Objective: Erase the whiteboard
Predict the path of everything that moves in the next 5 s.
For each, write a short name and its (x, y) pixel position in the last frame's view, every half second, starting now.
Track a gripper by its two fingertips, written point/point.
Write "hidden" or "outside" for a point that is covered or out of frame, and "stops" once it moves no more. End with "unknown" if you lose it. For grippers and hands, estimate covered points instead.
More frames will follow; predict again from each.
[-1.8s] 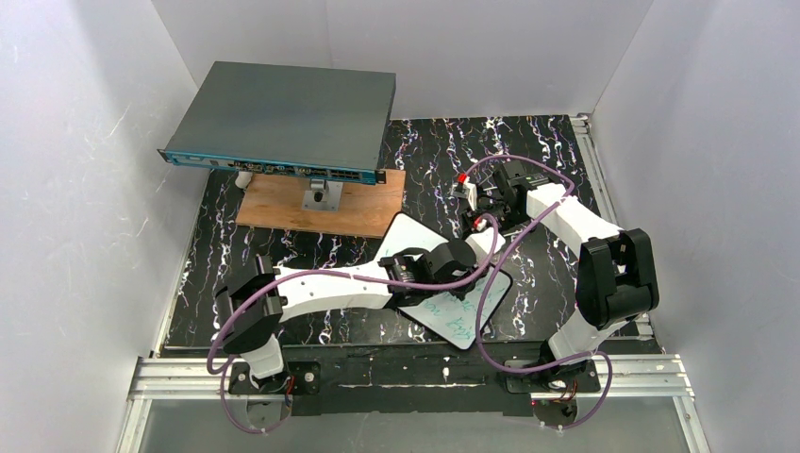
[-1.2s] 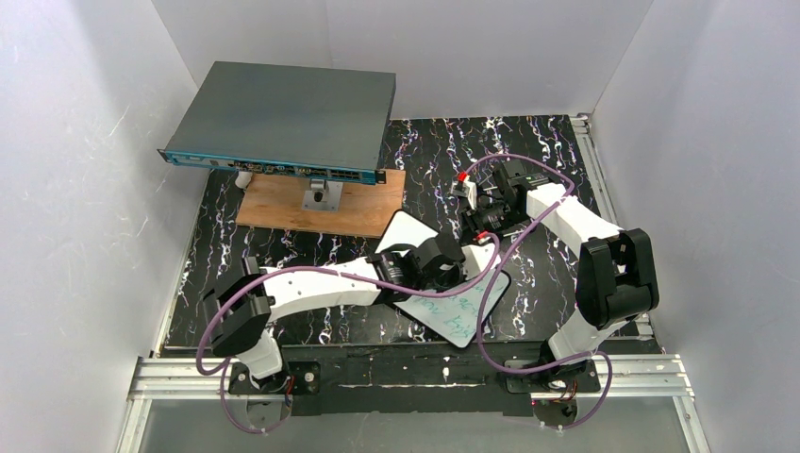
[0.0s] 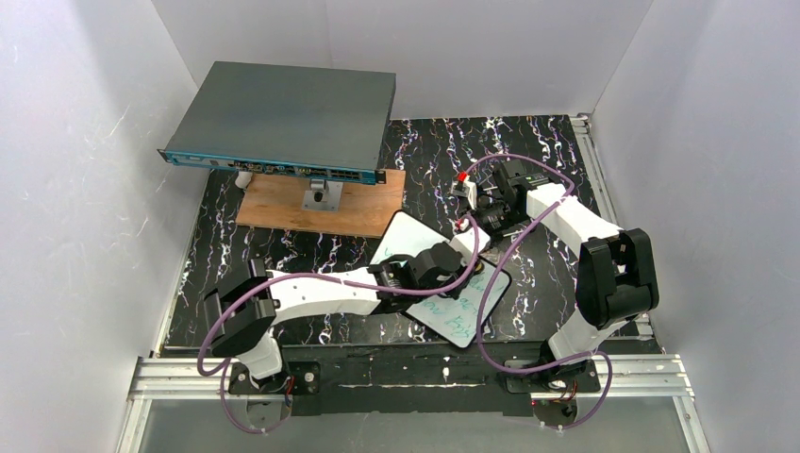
yellow and black eraser: (478, 268) hidden hidden hidden hidden hidden hidden (506, 267) (505, 277) (504, 267) (504, 279)
left gripper: (470, 262)/(481, 273) (468, 269)/(479, 281) (482, 270)/(492, 282) (472, 277)/(483, 288) (472, 277)/(483, 289) (475, 277)/(485, 289) (483, 272)/(493, 285) (496, 263)/(505, 277) (499, 270)/(507, 285) (499, 260)/(507, 274) (500, 272)/(507, 287)

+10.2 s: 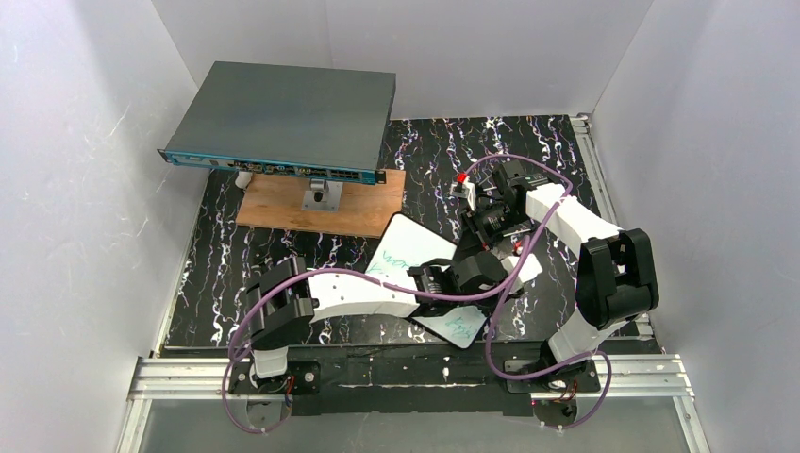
yellow and black eraser: hidden hidden hidden (526, 292) (521, 292) (515, 292) (508, 292) (493, 257) (505, 283) (460, 276) (412, 262)
left gripper: (512, 279)/(519, 294) (506, 294)/(512, 309) (517, 266)/(523, 281) (521, 279)/(526, 294) (518, 284)/(521, 299) (511, 284)/(515, 299) (504, 284)/(508, 299) (487, 251)/(498, 266) (500, 276)/(506, 292) (455, 268)/(462, 284) (406, 257)/(416, 270)

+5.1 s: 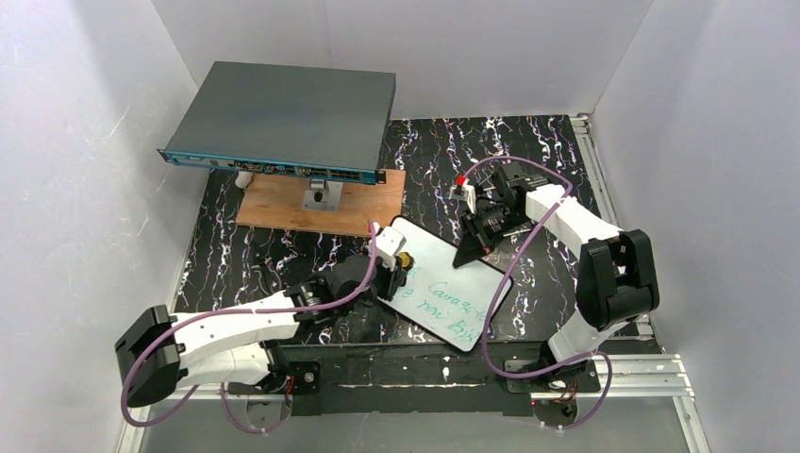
yellow and black eraser: (405, 260) (382, 254) (379, 254) (378, 254) (389, 253) (392, 251) (394, 252) (393, 255) (400, 271) (404, 272) (406, 267)
left gripper: (399, 255)/(409, 268) (376, 252)/(387, 261) (372, 252)/(384, 261) (371, 252)/(384, 260) (381, 251)/(393, 259) (383, 248)/(396, 256) (385, 248)/(397, 257) (384, 250)/(396, 260) (393, 265)/(404, 276) (396, 266)/(408, 277) (399, 260)/(410, 271)

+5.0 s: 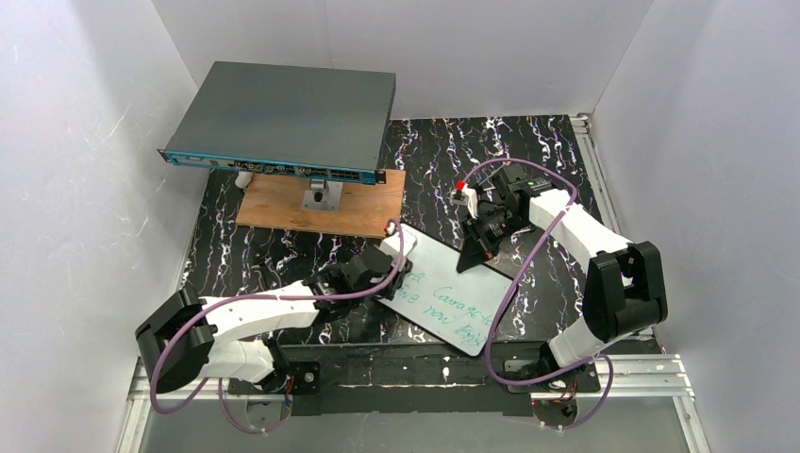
yellow and black eraser: (406, 267) hidden hidden hidden (420, 269) hidden hidden (426, 276) (415, 267) hidden hidden
left gripper: (399, 260)/(410, 272) (396, 255)/(409, 264) (398, 261)/(410, 271) (402, 259)/(414, 268) (411, 263)/(422, 274) (405, 261)/(418, 270) (415, 270)/(426, 281) (418, 269)/(429, 282) (408, 260)/(419, 272) (416, 266)/(427, 278) (427, 275)/(439, 286)

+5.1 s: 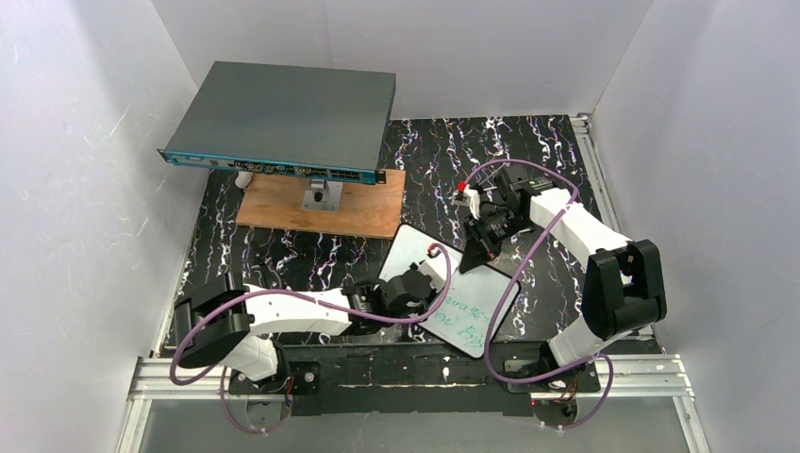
left gripper: (430, 277)/(441, 288) (403, 257)/(416, 266) (428, 275)/(439, 286) (404, 260)/(417, 269) (416, 272)/(428, 282) (433, 289)/(445, 300) (435, 288)/(446, 299) (436, 285)/(447, 297) (450, 294)/(460, 306) (454, 291)/(463, 303) (436, 269)/(448, 280)

